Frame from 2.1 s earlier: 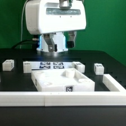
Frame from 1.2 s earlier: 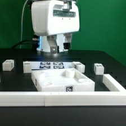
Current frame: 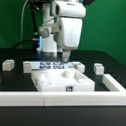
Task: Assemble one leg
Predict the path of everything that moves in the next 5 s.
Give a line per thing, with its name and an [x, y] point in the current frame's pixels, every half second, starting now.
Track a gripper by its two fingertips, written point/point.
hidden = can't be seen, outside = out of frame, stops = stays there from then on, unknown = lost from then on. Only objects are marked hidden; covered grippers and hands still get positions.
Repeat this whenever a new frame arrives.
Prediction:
white square tabletop: [61, 81] [61, 81] [61, 81] [61, 81] [61, 81] [61, 81] [61, 81] [62, 82] [68, 83] [81, 85] [84, 85]
gripper: [63, 62]/[59, 58] [61, 62]/[57, 57] [58, 69]/[52, 63] [57, 69]/[52, 63] [55, 74]/[50, 67] [52, 78]/[49, 70] [50, 75]/[50, 74] [50, 74]/[50, 74] [60, 76]/[60, 75] [74, 77]/[73, 76] [75, 79]/[73, 75]

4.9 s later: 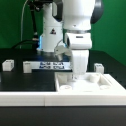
gripper: [75, 78]/[74, 76] [75, 81]/[73, 73] [77, 74]/[75, 68] [81, 68]/[82, 63] [77, 67]/[87, 63] [83, 66]/[99, 64] [85, 66]/[103, 64] [90, 64]/[106, 63] [89, 63]/[106, 62] [90, 65]/[106, 65] [91, 68]/[107, 69]

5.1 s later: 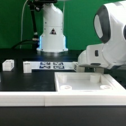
white table leg with tags: [99, 69] [99, 69] [99, 69] [99, 64] [100, 59] [99, 54] [101, 51] [99, 52] [98, 54] [105, 67] [108, 71]
gripper: [92, 68]/[107, 69] [95, 69]/[104, 69] [96, 69]/[103, 69] [95, 56]/[102, 55] [96, 56]/[104, 56] [94, 54]/[102, 53] [96, 50]/[105, 49] [94, 49]/[103, 48] [93, 50]/[101, 49] [99, 61]/[108, 60] [103, 69]/[112, 68]

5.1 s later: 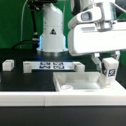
white table leg with tags: [109, 72] [109, 75] [108, 75] [107, 75] [107, 75] [107, 75] [106, 75] [104, 75] [107, 75] stops
gripper: [103, 69]/[112, 68] [103, 72]/[112, 71] [98, 73]/[117, 71] [98, 69]/[118, 66] [99, 70]/[118, 67] [92, 71]/[113, 67] [98, 70]/[108, 68] [98, 70]/[108, 68] [101, 69]/[112, 69] [103, 69]/[113, 70] [101, 68]/[116, 71]

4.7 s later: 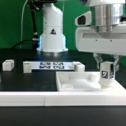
gripper: [104, 69]/[113, 70] [99, 68]/[121, 70] [98, 69]/[122, 69] [101, 69]/[122, 67] [99, 70]/[116, 67] [104, 69]/[112, 67] [103, 69]/[113, 68] [103, 68]/[114, 69] [103, 68]/[113, 70] [98, 68]/[121, 70] [99, 68]/[123, 67]

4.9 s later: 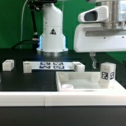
gripper: [99, 68]/[123, 67] [100, 70]/[119, 67] [100, 71]/[114, 68] [103, 70]/[112, 69] [102, 69]/[113, 69] [104, 70]/[113, 71] [100, 69]/[117, 71] [97, 69]/[122, 69] [100, 71]/[122, 69] [99, 73]/[117, 69] [101, 72]/[113, 70]

